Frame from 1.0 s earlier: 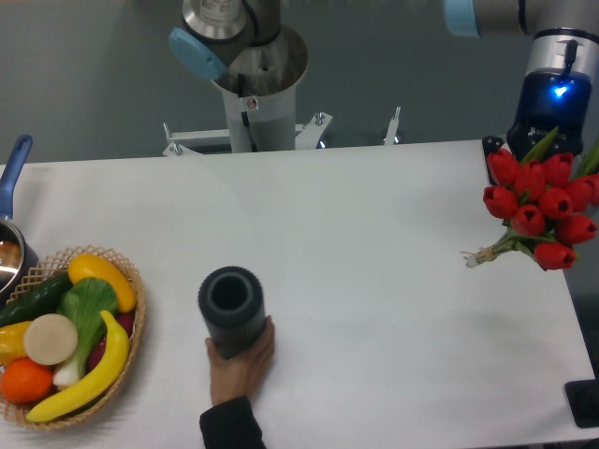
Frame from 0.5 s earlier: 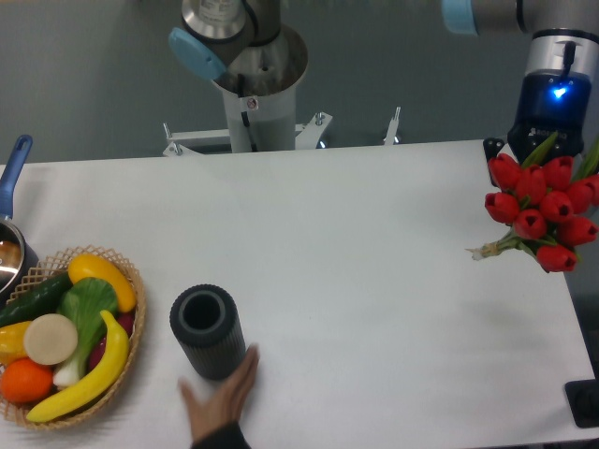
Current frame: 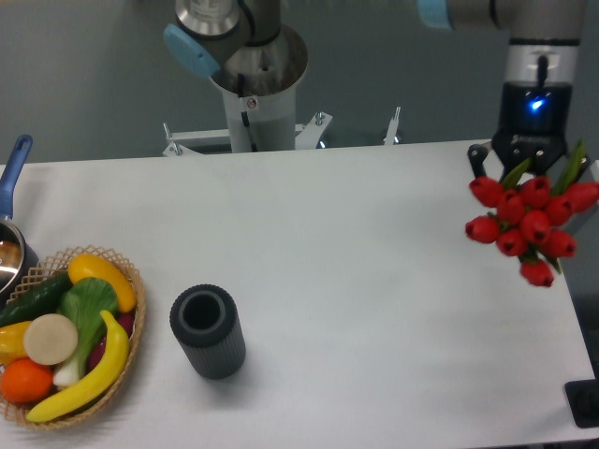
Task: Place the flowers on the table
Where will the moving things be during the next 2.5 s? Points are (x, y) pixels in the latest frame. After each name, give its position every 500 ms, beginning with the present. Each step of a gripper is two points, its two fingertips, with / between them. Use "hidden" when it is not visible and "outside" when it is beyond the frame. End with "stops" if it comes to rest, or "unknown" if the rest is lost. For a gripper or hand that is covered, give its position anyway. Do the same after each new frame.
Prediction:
red tulip bouquet: (527, 217) (464, 267) (421, 303) (403, 317) (384, 332) (378, 337)
gripper: (536, 225)/(502, 222) (479, 258)/(450, 253) (443, 292)/(418, 283) (421, 317)/(399, 306) (433, 324)/(385, 301) (515, 300)/(447, 295)

